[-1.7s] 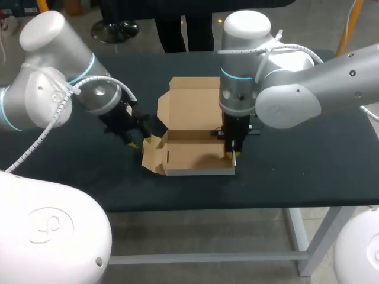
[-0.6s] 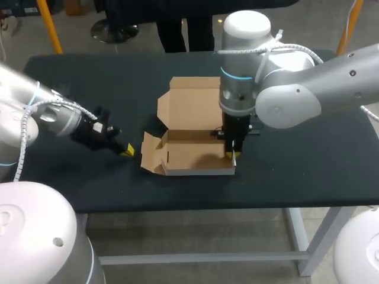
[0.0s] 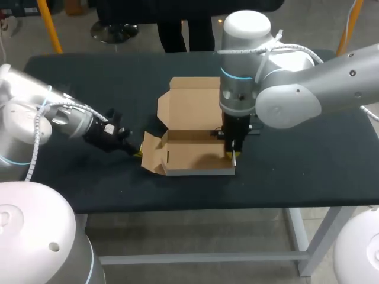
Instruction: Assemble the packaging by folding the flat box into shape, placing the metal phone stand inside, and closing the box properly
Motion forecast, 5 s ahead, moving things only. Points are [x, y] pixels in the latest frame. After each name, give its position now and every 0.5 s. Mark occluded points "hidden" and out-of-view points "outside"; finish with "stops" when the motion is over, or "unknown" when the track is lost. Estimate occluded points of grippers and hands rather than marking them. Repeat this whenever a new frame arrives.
robot's left gripper: [141, 153] [147, 150] [152, 149] [153, 148] [151, 147] [155, 147] [161, 146] [164, 146] [167, 147] [169, 149] [170, 150]

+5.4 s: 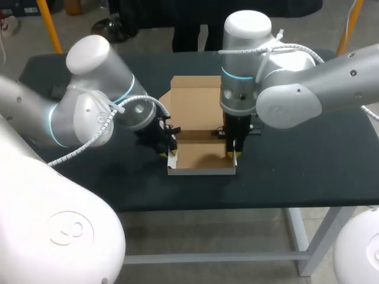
cardboard mailer box: [200, 125] [200, 125] [200, 125] [200, 125] [200, 125] [199, 127] [196, 128] [191, 130] [190, 129] stops
robot's left gripper: [170, 151] [169, 153] [168, 153] [168, 153] [169, 154] [168, 155] [163, 157] [157, 159] stops
robot's right gripper: [236, 154] [236, 154] [236, 154] [234, 151] [240, 144] [251, 140] [254, 140] [273, 149] [289, 155] [292, 158] [292, 159]

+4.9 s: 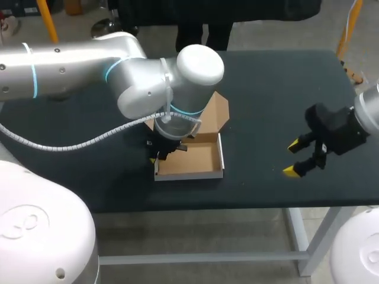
robot's left gripper: [155, 158] [155, 158] [157, 153] [150, 151] [130, 153] [115, 153] [104, 152] [99, 144] [90, 135] [85, 136] [83, 136]
robot's right gripper: [292, 159] [290, 158] [288, 158] [290, 155] [296, 152] [306, 151] [321, 153] [332, 150] [337, 144] stops

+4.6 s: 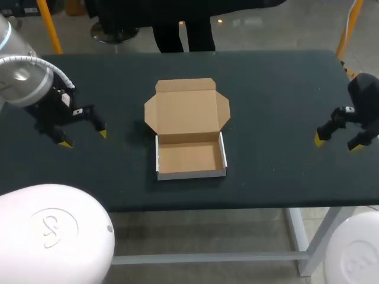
robot's left gripper: [85, 137] [83, 135] [79, 131] [77, 128] [76, 127] [72, 126] [71, 123] [65, 121] [63, 115] [61, 109] [60, 105]

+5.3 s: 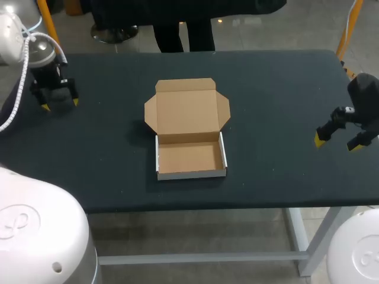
dark metal phone stand: [60, 91] [60, 91] [60, 91] [60, 91] [60, 91] [60, 90] [60, 90] [57, 90] [58, 93] [60, 100] [62, 108]
robot's left gripper: [61, 103] [60, 100] [60, 97] [60, 94] [61, 92] [61, 91] [60, 89] [57, 89] [59, 93] [62, 104] [64, 110]
robot's right gripper: [337, 144] [337, 144] [337, 144] [337, 144] [337, 144] [337, 144] [337, 144] [337, 144] [320, 143] [313, 152] [313, 155]

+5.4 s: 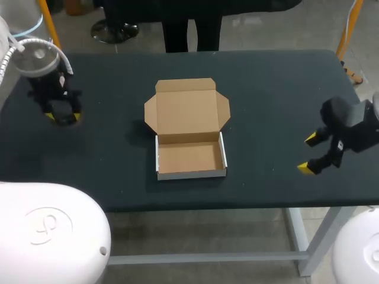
dark metal phone stand: [64, 115] [68, 119] [79, 124] [99, 133] [122, 140] [145, 145] [163, 149] [174, 149] [185, 150] [188, 151] [188, 154]
robot's left gripper: [65, 114] [67, 117] [79, 122] [99, 131] [122, 137] [148, 144] [166, 146] [178, 146] [186, 147] [188, 149] [188, 152]
robot's right gripper: [309, 153] [302, 155] stops

